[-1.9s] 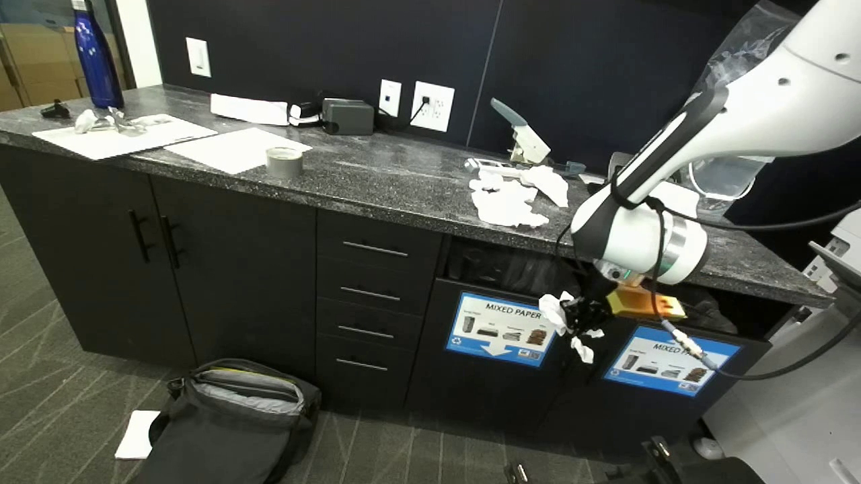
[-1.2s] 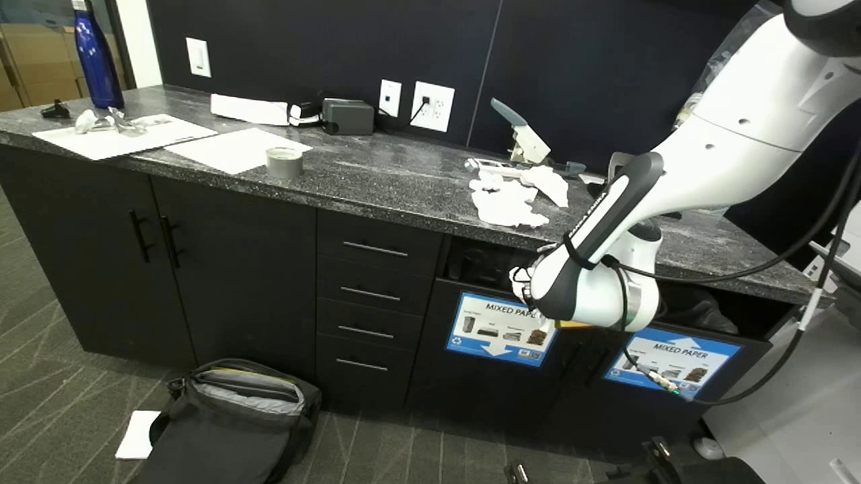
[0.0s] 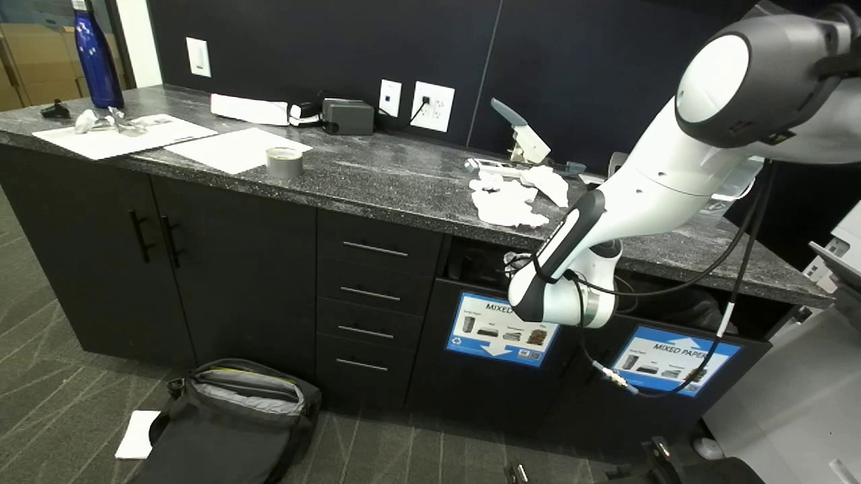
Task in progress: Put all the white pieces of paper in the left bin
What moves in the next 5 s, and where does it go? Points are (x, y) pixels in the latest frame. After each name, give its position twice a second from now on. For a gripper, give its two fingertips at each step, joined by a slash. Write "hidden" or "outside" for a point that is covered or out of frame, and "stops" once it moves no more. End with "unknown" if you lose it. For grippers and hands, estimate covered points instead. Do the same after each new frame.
gripper: (521, 287)/(518, 287) (521, 281)/(518, 281) (534, 283)/(515, 283) (539, 285)/(507, 283) (544, 285)/(511, 282) (552, 265)/(516, 259) (580, 199)/(546, 192) (576, 185)/(547, 182) (584, 188)/(558, 189) (578, 192)/(554, 193) (570, 193)/(548, 193)

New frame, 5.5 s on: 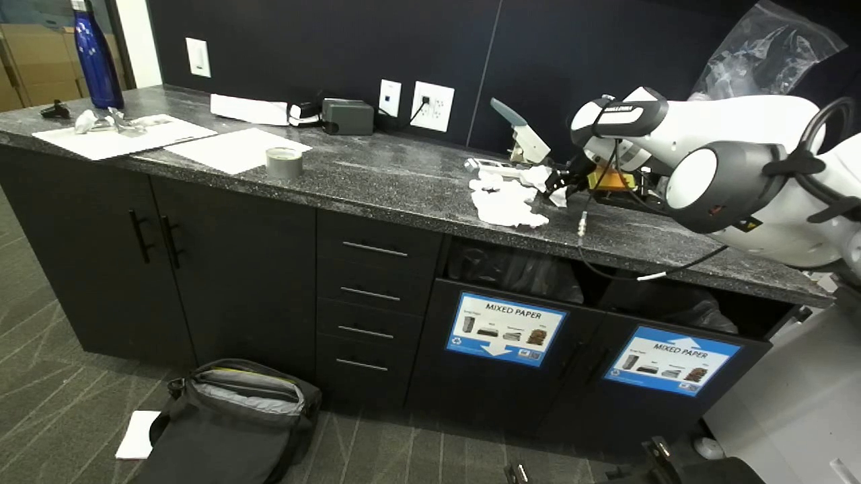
crumpled white paper: (546, 184) (546, 182) (556, 187) (579, 198) (599, 214) (618, 231) (636, 250) (641, 280) (634, 307) (598, 321) (563, 317)
gripper: (564, 198)/(546, 197) (558, 197)/(553, 197) (570, 199)/(567, 200) (600, 213)/(595, 213) (626, 234)/(622, 234) (653, 251)/(649, 250) (672, 267)/(669, 265) (681, 295)/(678, 292) (683, 331)/(680, 329) (632, 348)/(629, 348) (577, 345)/(574, 345)

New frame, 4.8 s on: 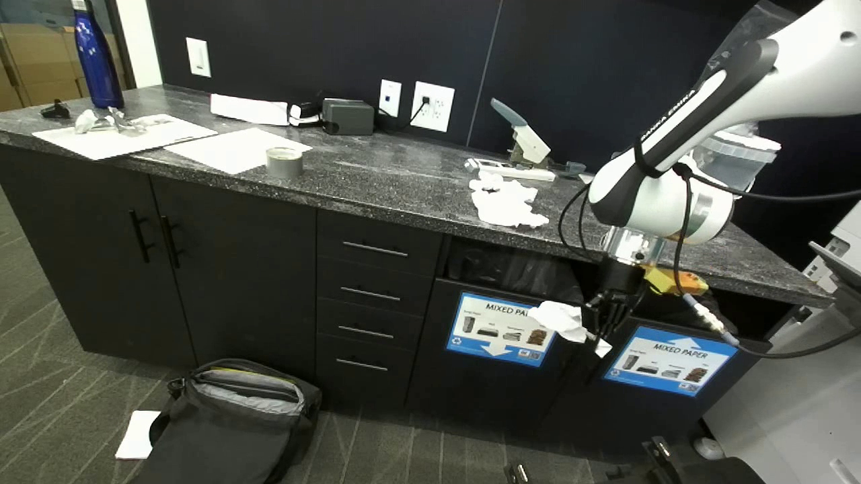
crumpled white paper: (568, 324) (557, 306) (546, 288) (535, 273) (526, 268) (523, 265) (522, 263) hidden hidden hidden hidden
gripper: (594, 350)/(591, 351) (558, 327)/(555, 327) (536, 308)/(533, 308) (533, 307)/(530, 306) (526, 298)/(522, 298) (529, 292)/(525, 292) (533, 285)/(530, 285) (534, 283)/(530, 283) (544, 284)/(521, 283) (550, 290)/(517, 288) (557, 276)/(522, 274)

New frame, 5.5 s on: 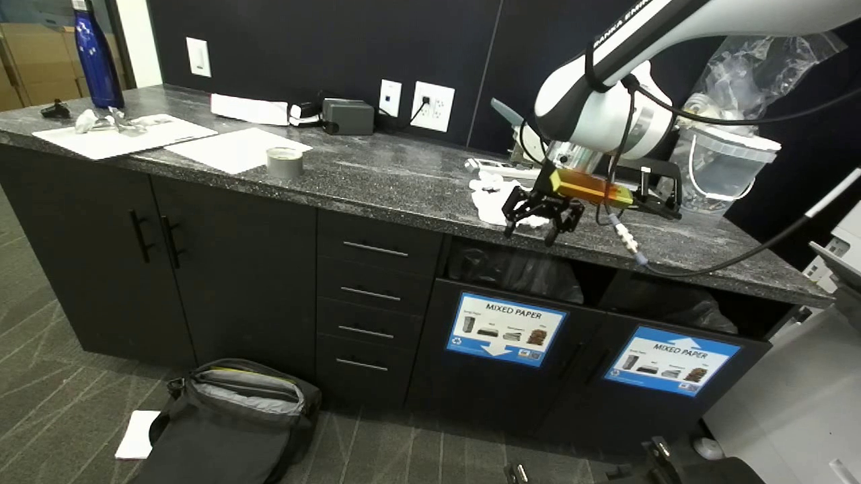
crumpled white paper: (507, 206) (506, 205) (505, 204) (504, 202) (504, 198) (504, 197) (507, 195) (512, 193) (522, 199) (544, 229) (560, 258)
gripper: (546, 244)/(509, 237) (532, 217)/(497, 209) (525, 214)/(491, 209) (526, 214)/(495, 213) (528, 202)/(497, 205) (526, 193)/(495, 198) (525, 200)/(496, 203) (525, 206)/(509, 206) (529, 215)/(526, 215) (560, 248)/(556, 248) (569, 281)/(566, 281)

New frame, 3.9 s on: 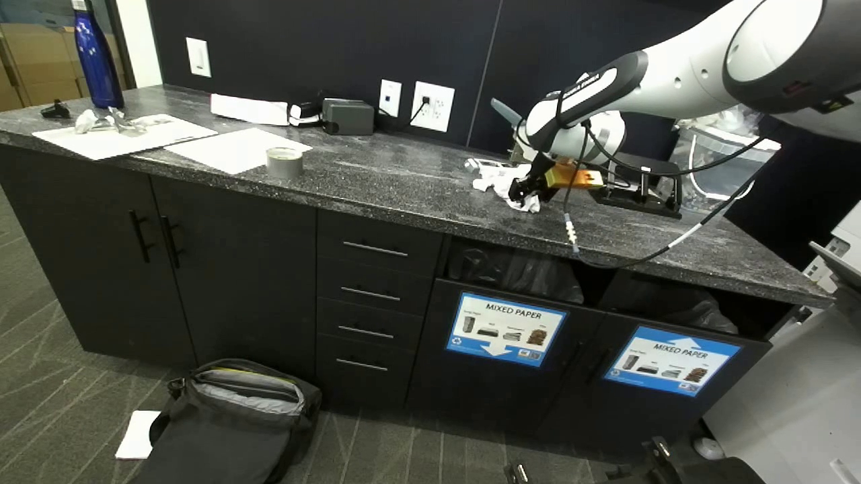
crumpled white paper: (517, 191) (538, 221) (559, 251) (548, 271) (531, 289) (516, 281) (514, 269) (512, 266) (510, 268) (509, 270) (505, 276)
gripper: (525, 209)/(520, 209) (551, 238)/(548, 238) (570, 276)/(567, 276) (552, 300)/(548, 299) (536, 312)/(532, 312) (518, 299)/(515, 299) (517, 283)/(513, 283) (516, 274)/(512, 274) (528, 275)/(506, 274) (538, 279)/(506, 278) (547, 288)/(515, 291)

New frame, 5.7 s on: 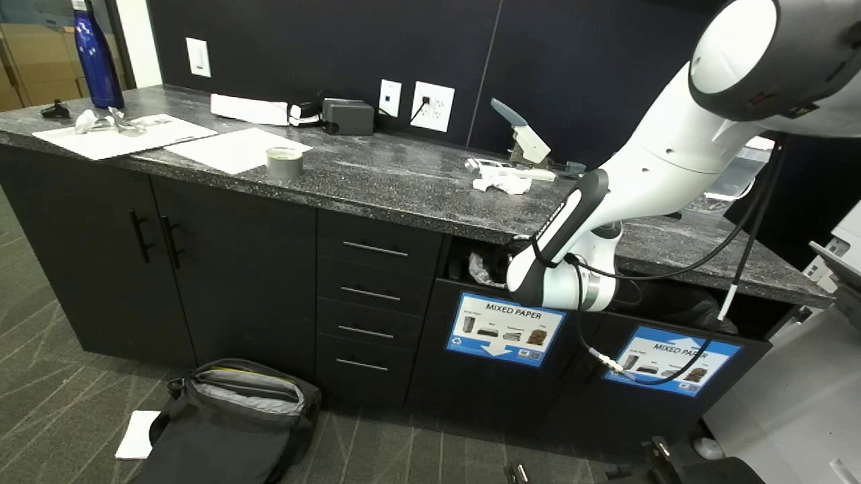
gripper: (533, 274)/(502, 272) (546, 287)/(514, 286) (555, 273)/(520, 273) (544, 221)/(507, 216) (522, 208)/(489, 196) (512, 186)/(482, 171) (500, 183)/(473, 167) (501, 187)/(474, 175) (497, 186)/(485, 183) (498, 187)/(495, 187) (503, 192)/(499, 192)

